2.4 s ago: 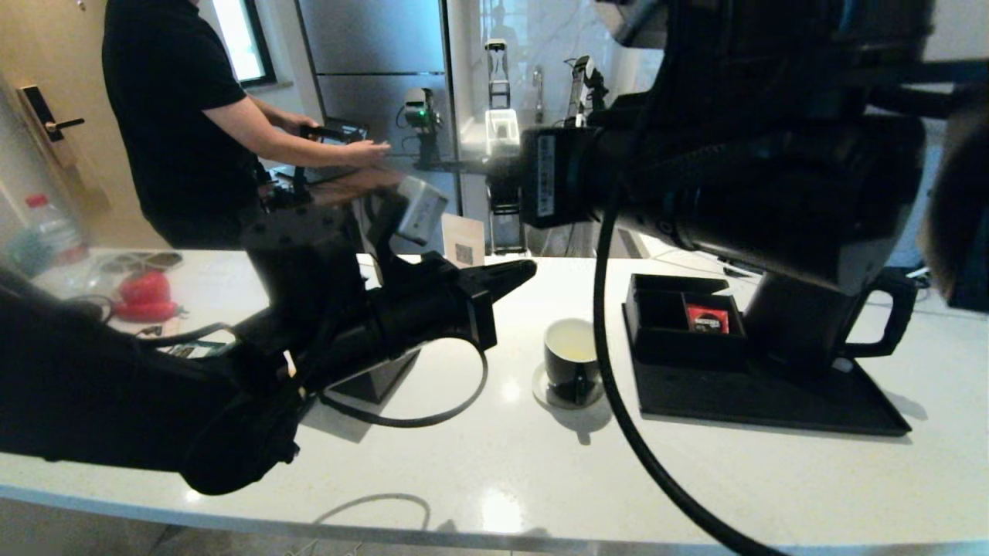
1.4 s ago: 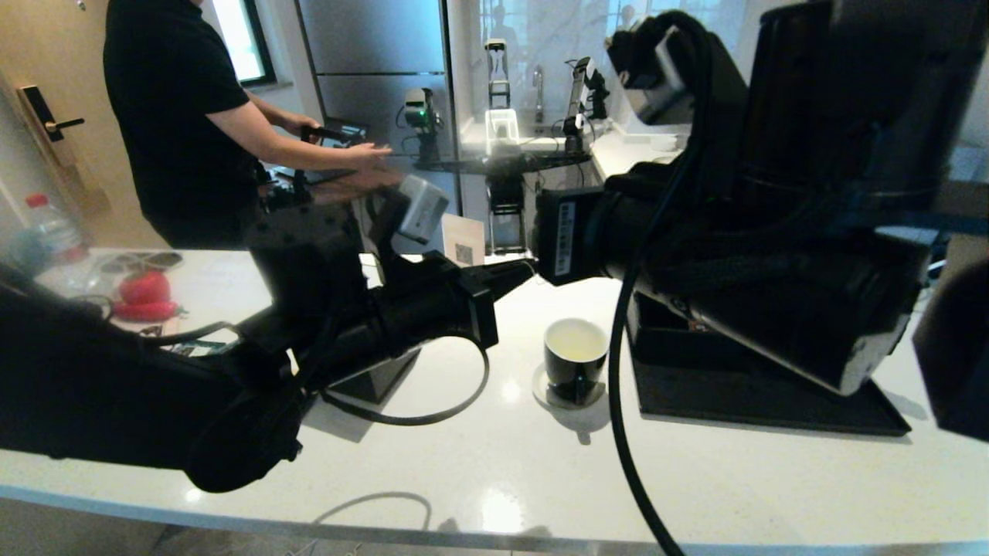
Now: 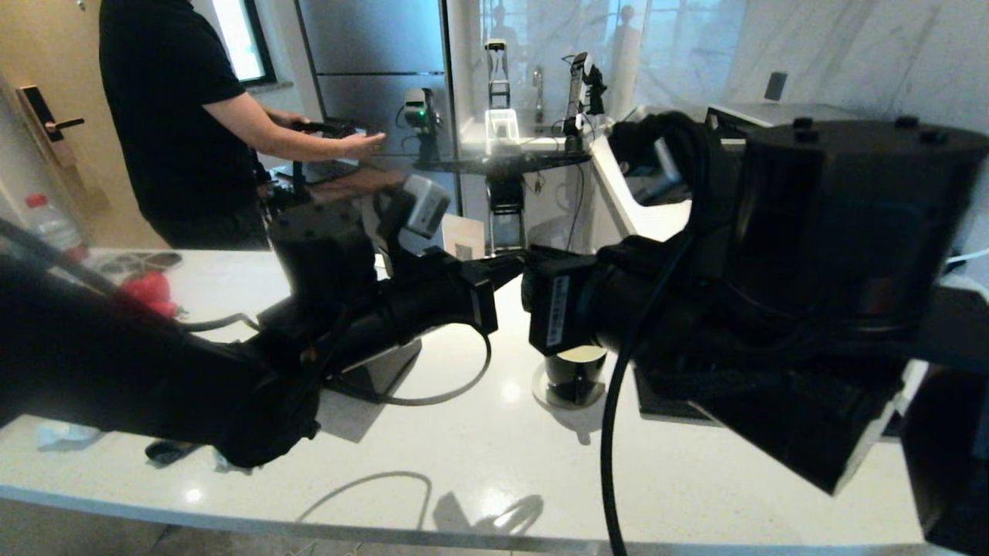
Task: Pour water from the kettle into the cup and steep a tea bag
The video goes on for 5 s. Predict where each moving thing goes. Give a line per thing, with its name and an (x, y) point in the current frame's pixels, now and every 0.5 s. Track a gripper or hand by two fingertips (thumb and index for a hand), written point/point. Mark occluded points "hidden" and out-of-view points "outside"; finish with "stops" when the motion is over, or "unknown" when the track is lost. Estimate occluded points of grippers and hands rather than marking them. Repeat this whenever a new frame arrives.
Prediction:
tea bag: hidden hidden hidden hidden hidden (485, 389) (482, 390) (475, 390) (469, 391) (523, 344) (461, 368)
hand on the right: (365, 133)/(385, 136) (366, 133)/(385, 135) (372, 136)/(389, 137) (378, 141)/(395, 141) (369, 133)/(384, 133) (348, 117)/(360, 116) (333, 109)/(344, 108) (323, 108)/(333, 107) (313, 107)/(323, 107) stops
hand on the left: (297, 116)/(309, 122) (298, 119)/(310, 125) (299, 123)/(311, 129) (291, 123)/(303, 130) (276, 122)/(288, 129) (262, 121)/(273, 129) (254, 123)/(265, 131) (253, 127)/(262, 136) (252, 131)/(260, 141) stops
robot's right gripper: (517, 249)/(519, 249) (506, 282)/(509, 282) (511, 308)/(513, 307) (501, 317)/(503, 316) (484, 320)/(510, 312) (464, 318)/(539, 297) (506, 269)/(597, 257) (559, 233)/(655, 228) (622, 222)/(662, 220) (672, 223)/(674, 223) (743, 202)/(745, 203)

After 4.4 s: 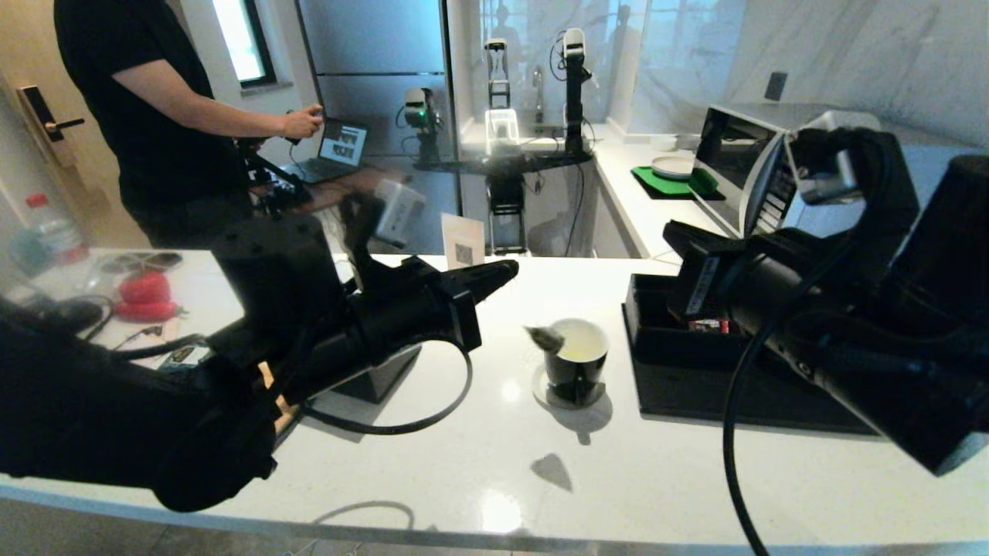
tea bag: (546, 338) (447, 365) (519, 380) (513, 392) (507, 403) (501, 414) (507, 412) (513, 411) (503, 398) (493, 385) (480, 372)
hand on the right: (312, 108)/(321, 108) (314, 110)/(323, 111) (315, 108)/(324, 108) (318, 108)/(328, 107) (322, 107)/(332, 106) (324, 106)/(334, 105) (309, 101)/(319, 102) (295, 96)/(304, 99) (289, 102)/(299, 105) stops
hand on the left: (252, 131)/(260, 142) (250, 133)/(258, 144) (250, 133)/(258, 144) outside outside outside outside (238, 136)/(244, 147) (240, 141)/(241, 153) (241, 147)/(239, 159) (243, 151)/(236, 164)
robot's left gripper: (513, 262)/(514, 263) (512, 261)/(514, 261) (509, 272)/(510, 273) (503, 289)/(504, 290) (503, 305)/(504, 305) (508, 307)/(510, 308) (509, 308)/(510, 309) (514, 315)/(515, 316) (523, 320)/(525, 321) (527, 312)/(529, 313) (513, 295)/(514, 296)
robot's right gripper: (662, 223)/(664, 222) (730, 204)/(732, 204) (794, 210)/(796, 211) (847, 230)/(849, 230) (953, 276)/(956, 277) outside outside outside outside stops

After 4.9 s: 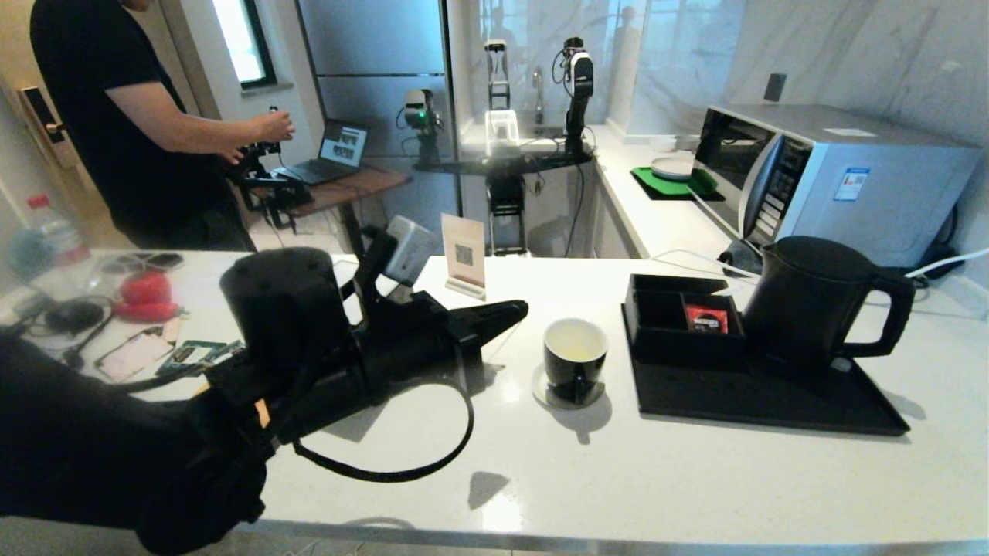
tea bag: (485, 375) (465, 362) (435, 342) (416, 324) (424, 321) (364, 290) (331, 270) (341, 265) (350, 261) (356, 265) (356, 256)
hand on the right: (280, 113)/(291, 116) (306, 99)/(317, 101) (327, 89)/(339, 94) (341, 90)/(356, 101) (356, 102)/(371, 115) (370, 112)/(381, 127) (380, 119)/(388, 134) stops
hand on the left: (243, 151)/(236, 164) outside outside outside (286, 113)/(297, 119) (294, 115)/(306, 121) stops
robot's left gripper: (520, 302)/(522, 303) (485, 271)/(486, 272) (453, 251)/(455, 251) (418, 232)/(419, 233) (380, 202)/(382, 203) (352, 188)/(353, 188) (323, 165)/(325, 165) (311, 152)/(313, 152) (324, 154)/(326, 154) (334, 172)/(335, 172) (326, 160)/(328, 160)

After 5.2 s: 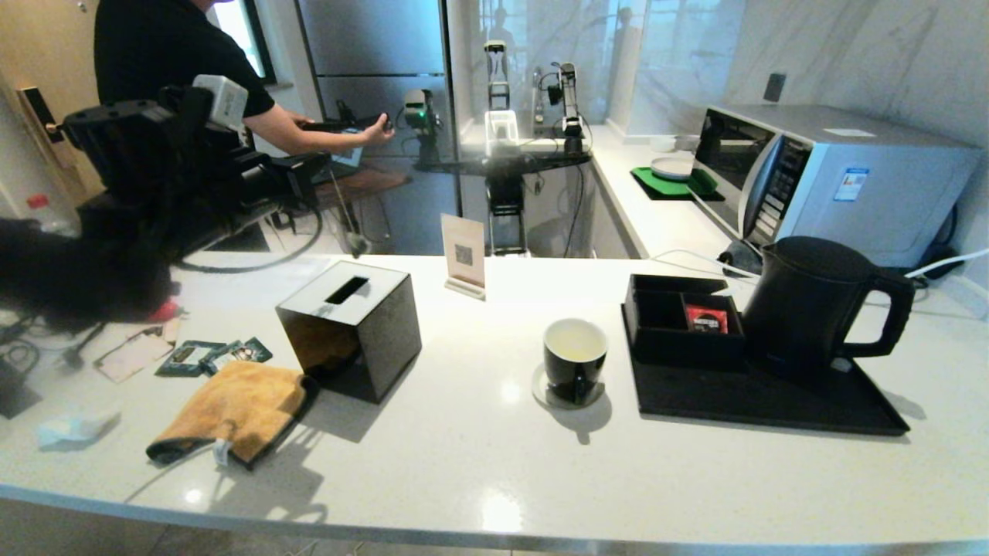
tea bag: (354, 242) (310, 244) (336, 240) (387, 210) (430, 228) (508, 234) (552, 235) (571, 300) (585, 332) (571, 345) (569, 349)
hand on the right: (383, 114)/(393, 130) (363, 98)/(378, 111) (331, 88)/(342, 95) (301, 91)/(314, 100) outside (277, 134)/(287, 144) (293, 135)/(305, 147) (299, 142)/(310, 153) (298, 161)/(307, 173) (287, 201)/(290, 215) (279, 226)/(279, 241)
hand on the left: (298, 114)/(311, 122) (292, 113)/(303, 119) outside outside outside (241, 159)/(246, 170) (246, 169)/(254, 179) (247, 171)/(255, 182) outside outside (247, 175)/(255, 186)
robot's left gripper: (323, 154)/(324, 154) (310, 149)/(311, 149) (319, 138)/(320, 138) (371, 125)/(372, 126) (432, 123)/(434, 123) (498, 127)/(499, 127) (568, 146)/(570, 146) (606, 200)/(607, 200) (613, 234)/(614, 234) (609, 266)/(611, 267) (603, 279)/(604, 280)

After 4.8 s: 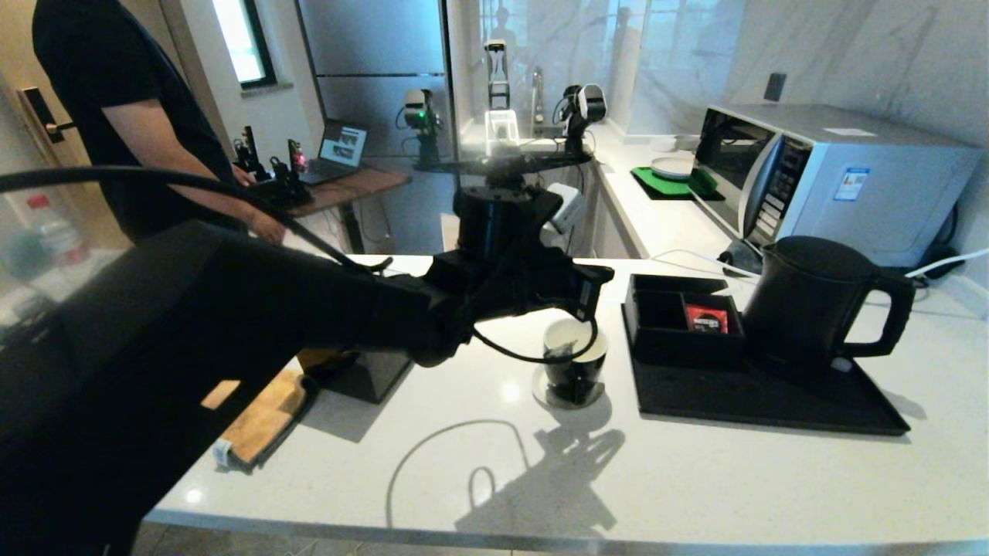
tea bag: (562, 352) (580, 343) (597, 335) (592, 325) (566, 330) (567, 348) (570, 351) (577, 339) (572, 328) (568, 336) (570, 349)
hand on the right: (280, 226)/(280, 241) (278, 228)/(279, 242) (277, 230)/(278, 244) (300, 174)/(307, 187) (301, 150)/(313, 161) (314, 127)/(325, 135) (332, 119)/(346, 127) (347, 126)/(360, 140) (358, 138)/(366, 155) (366, 147)/(369, 163) (369, 148)/(371, 163)
hand on the left: (247, 175)/(255, 185) (247, 175)/(255, 186) (247, 176)/(255, 187) outside (249, 173)/(255, 184) outside outside (287, 117)/(300, 125) (293, 117)/(304, 125) (298, 117)/(310, 124) (300, 117)/(312, 124)
robot's left gripper: (610, 270)/(611, 270) (599, 276)/(600, 276) (597, 252)/(599, 253) (589, 235)/(591, 236) (586, 248)/(587, 248) (580, 277)/(581, 278) (571, 303)/(572, 303) (572, 274)/(573, 274) (578, 241)/(580, 241) (575, 250)/(576, 251) (570, 283)/(571, 283)

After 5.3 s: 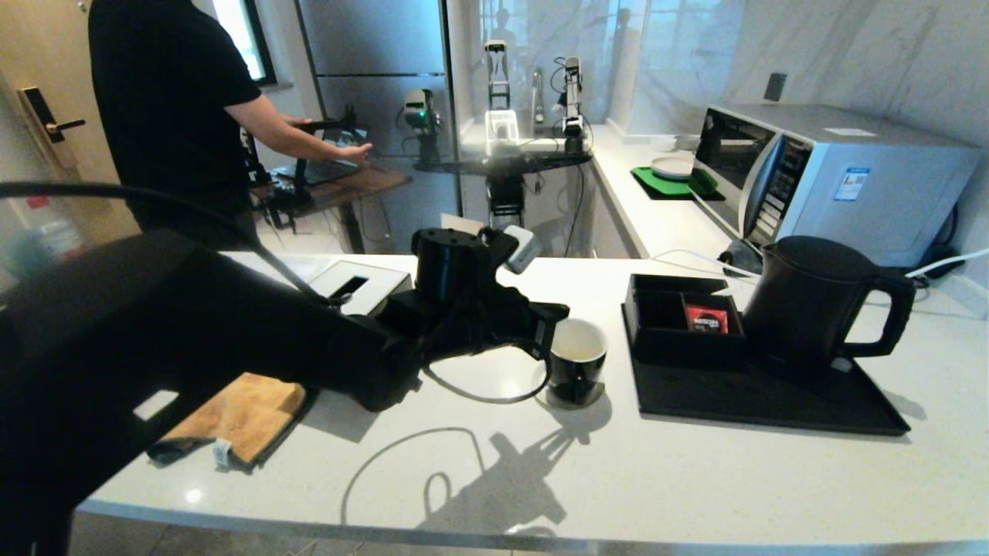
tea bag: (570, 354) (569, 353) (568, 349) (568, 341) (567, 340) (568, 347) (569, 354) (569, 354) (569, 350) (567, 342) (559, 335)
hand on the right: (369, 145)/(371, 159) (370, 142)/(372, 157) (368, 141)/(373, 153) (362, 142)/(375, 144) (359, 142)/(377, 138) (361, 140)/(379, 137) stops
robot's left gripper: (566, 307)/(567, 308) (569, 309)/(570, 310) (578, 263)/(579, 263) (574, 244)/(576, 245) (572, 254)/(574, 255) (571, 284)/(572, 285) (572, 306)/(573, 306) (572, 309)/(573, 310) (573, 285)/(574, 285) (577, 258)/(578, 259) (566, 249)/(568, 250)

